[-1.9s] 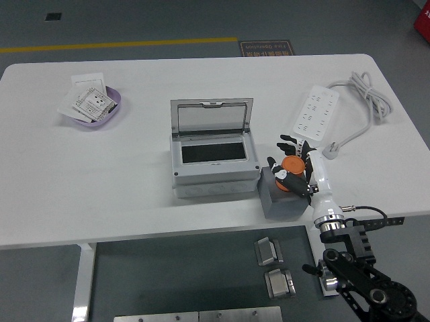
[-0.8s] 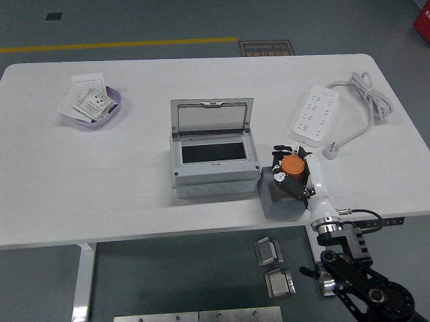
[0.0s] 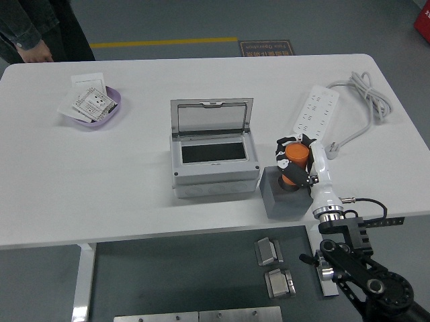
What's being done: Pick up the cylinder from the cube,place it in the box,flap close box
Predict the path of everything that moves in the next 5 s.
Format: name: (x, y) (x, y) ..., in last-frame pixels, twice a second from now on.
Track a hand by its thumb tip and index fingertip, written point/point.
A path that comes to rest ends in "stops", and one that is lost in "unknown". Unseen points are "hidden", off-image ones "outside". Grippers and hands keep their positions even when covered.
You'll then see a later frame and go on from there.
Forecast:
orange cylinder: (294, 164) (272, 133) (234, 129) (219, 134) (215, 140) (217, 154) (226, 157) stops
transparent box lid: (212, 117) (212, 117) (212, 117) (212, 117) (212, 117) (212, 117) (212, 117) (212, 117) (212, 117) (212, 122) (212, 129)
black and white robot hand: (279, 150)/(277, 142) (253, 128)/(249, 120) (217, 132)/(211, 125) (203, 140)/(197, 133) (196, 143)/(190, 136) (195, 146)/(188, 128) (191, 150)/(192, 121) (196, 122)/(200, 90) (205, 116)/(210, 87) (202, 129)/(205, 99) (208, 142)/(212, 112)
human hand on the left: outside outside (93, 59)/(86, 64) (124, 40)/(123, 44) (127, 54)/(126, 58) (127, 55)/(123, 61) (127, 56)/(123, 61) (127, 56)/(122, 62) (127, 56)/(122, 62) (107, 7)/(110, 15) outside
human hand on the right: (52, 62)/(46, 68) (187, 9)/(192, 13) (189, 82)/(196, 93) (201, 104)/(204, 117) (201, 104)/(204, 119) (202, 102)/(204, 119) (202, 102)/(204, 119) (202, 101)/(204, 122) (202, 99)/(204, 125) (200, 98)/(203, 126) (200, 93)/(201, 124)

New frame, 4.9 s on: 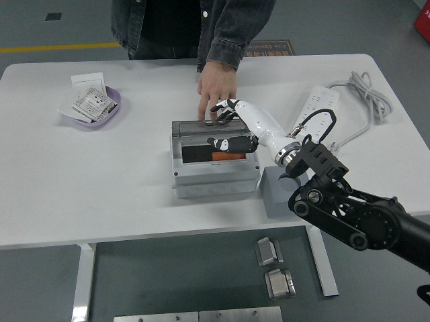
transparent box lid: (212, 128) (213, 134) (214, 146) stops
black and white robot hand: (208, 140)/(212, 110) (208, 149)/(212, 118) (210, 151)/(214, 124) (251, 126)/(257, 105) (322, 114)/(329, 100) (371, 107)/(375, 97) (402, 81)/(406, 73) (424, 62)/(427, 52) (424, 59)/(429, 50) (423, 60)/(429, 52) (417, 69)/(423, 63)
human hand on the right: (200, 93)/(201, 123) (200, 93)/(201, 126) (200, 93)/(201, 126) (202, 100)/(208, 116) (125, 61)/(125, 72) outside outside outside outside outside outside

